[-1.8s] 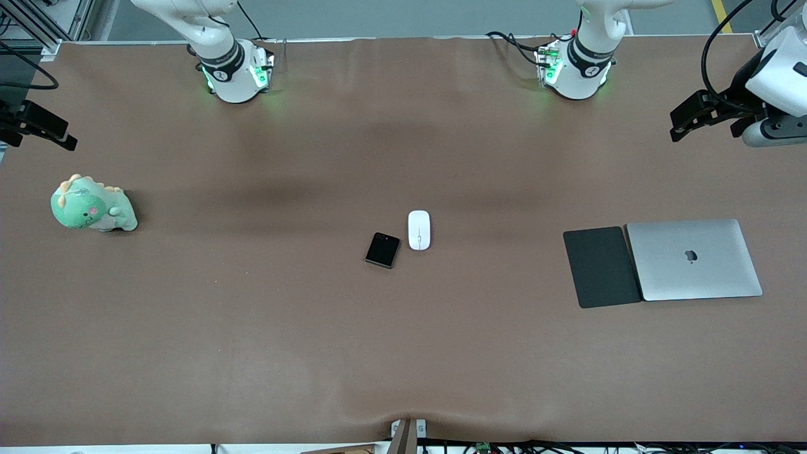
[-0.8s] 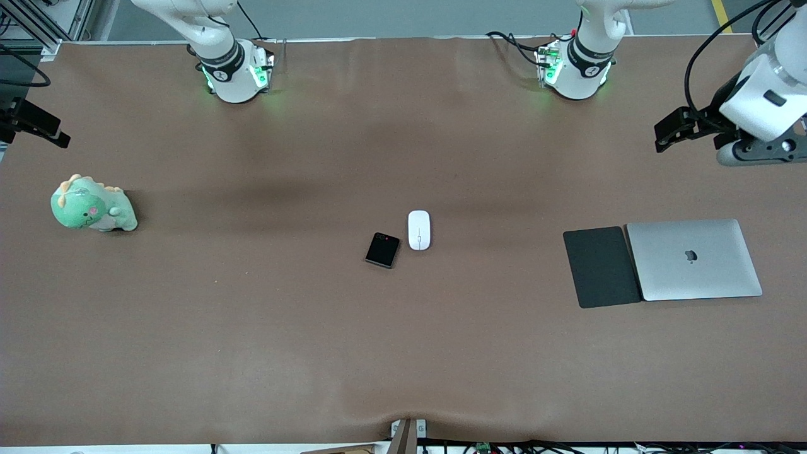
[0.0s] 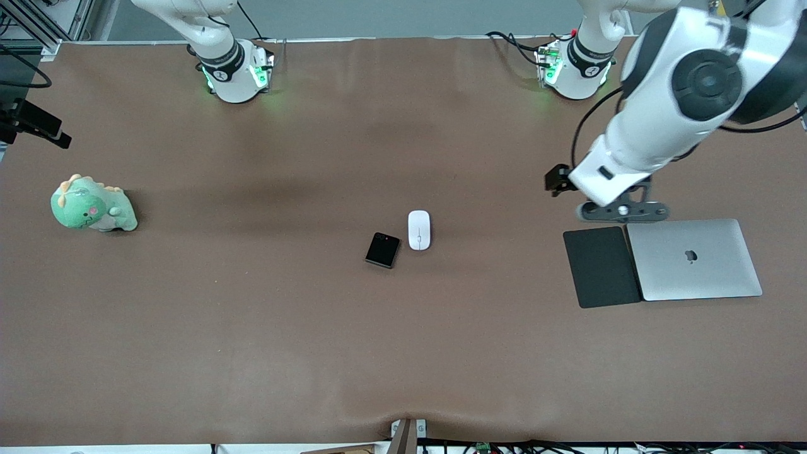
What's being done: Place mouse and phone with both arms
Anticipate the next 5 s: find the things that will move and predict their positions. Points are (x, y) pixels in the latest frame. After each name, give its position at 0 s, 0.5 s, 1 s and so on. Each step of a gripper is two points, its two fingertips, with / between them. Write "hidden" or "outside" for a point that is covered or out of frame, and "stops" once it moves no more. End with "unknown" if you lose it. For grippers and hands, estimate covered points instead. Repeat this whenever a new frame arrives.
robot's left gripper: (555, 192)/(603, 193) (490, 205)/(531, 203) (441, 221)/(477, 217) (415, 225)/(448, 222) (405, 233)/(434, 230) (405, 231)/(433, 229) (406, 231)/(433, 228) (408, 230)/(430, 228) (409, 235)/(430, 234) (439, 257)/(462, 256) (494, 268)/(519, 267)
robot's right gripper: (17, 140)/(68, 144) (17, 140)/(68, 144) (17, 140)/(68, 144) (17, 140)/(68, 144) (17, 140)/(68, 144) (17, 140)/(69, 144) (23, 142)/(74, 146) (127, 190)/(173, 185) (165, 222)/(208, 215) (174, 228)/(216, 221) (196, 262)/(237, 254)

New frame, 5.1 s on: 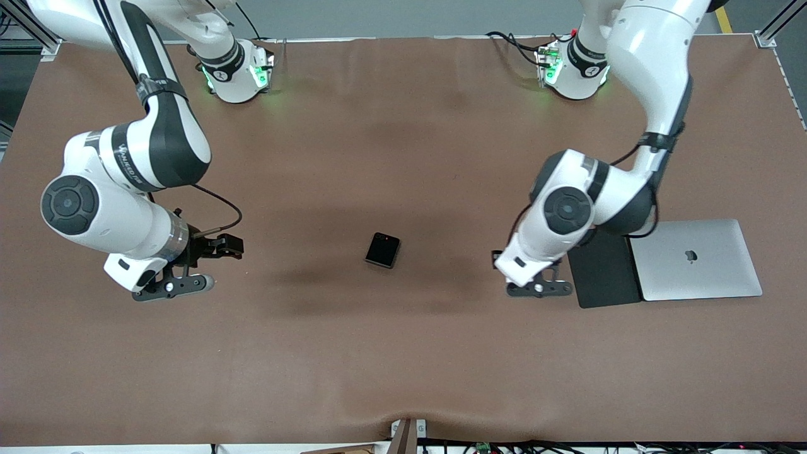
white computer mouse: hidden (589, 271) (608, 271) stops
small black phone: (382, 250) (382, 250) (382, 250) (382, 250) (382, 250) (382, 250) (382, 250) (382, 250) (382, 250) (380, 253) (366, 262)
robot's left gripper: (507, 268)/(532, 268) (574, 271)/(599, 270) (597, 272)/(620, 269) (596, 270)/(618, 267) (593, 271)/(615, 268) (594, 272)/(615, 269) (593, 272)/(615, 270) (592, 272)/(615, 269) (591, 277)/(624, 273) (612, 280)/(650, 276) (647, 270)/(691, 264)
robot's right gripper: (198, 262)/(239, 254) (241, 273)/(279, 264) (245, 271)/(284, 264) (254, 269)/(292, 262) (296, 257)/(333, 260) (346, 243)/(380, 251) (354, 249)/(386, 256) (361, 251)/(393, 258) (364, 252)/(394, 260) (368, 254)/(393, 261) (346, 268)/(372, 277)

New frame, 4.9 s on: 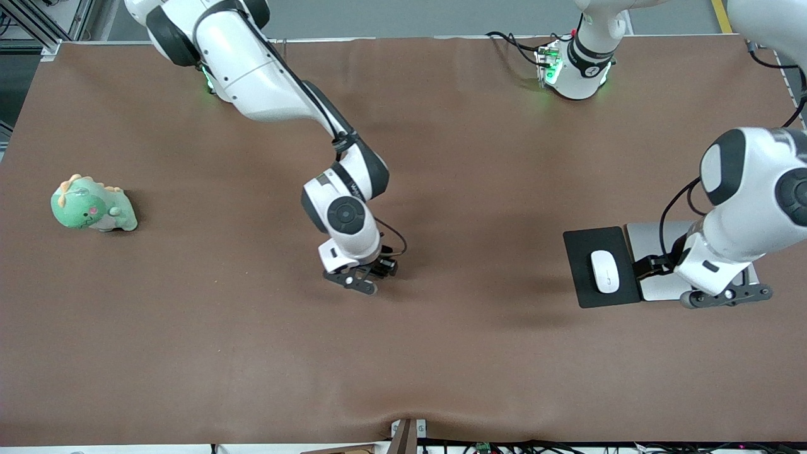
small black phone: (376, 260) (338, 269) (300, 278) (263, 287) (252, 289) (239, 286) (203, 267) (184, 252) stops
robot's left gripper: (641, 276)/(684, 270) (658, 229)/(708, 223) (673, 179)/(727, 174) (673, 159)/(728, 155) (675, 151)/(730, 148) (672, 147)/(726, 144) stops
robot's right gripper: (359, 263)/(385, 272) (290, 283)/(317, 291) (273, 287)/(301, 293) (248, 296)/(277, 300) (236, 298)/(264, 300) (227, 294)/(255, 297) (188, 276)/(216, 278) (165, 255)/(190, 256) (166, 254)/(193, 254) (141, 251)/(175, 251) (77, 208)/(121, 207)

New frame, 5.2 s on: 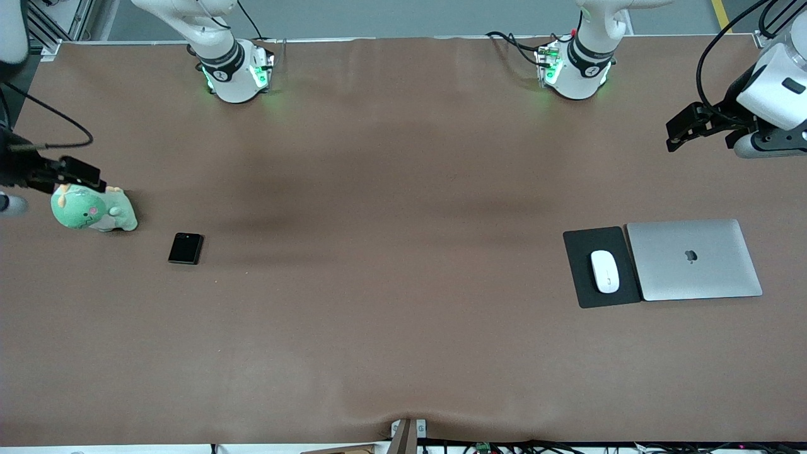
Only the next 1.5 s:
robot's right gripper: (57, 191)/(105, 189) (34, 159)/(85, 159) (35, 158)/(86, 159) (41, 158)/(90, 161)

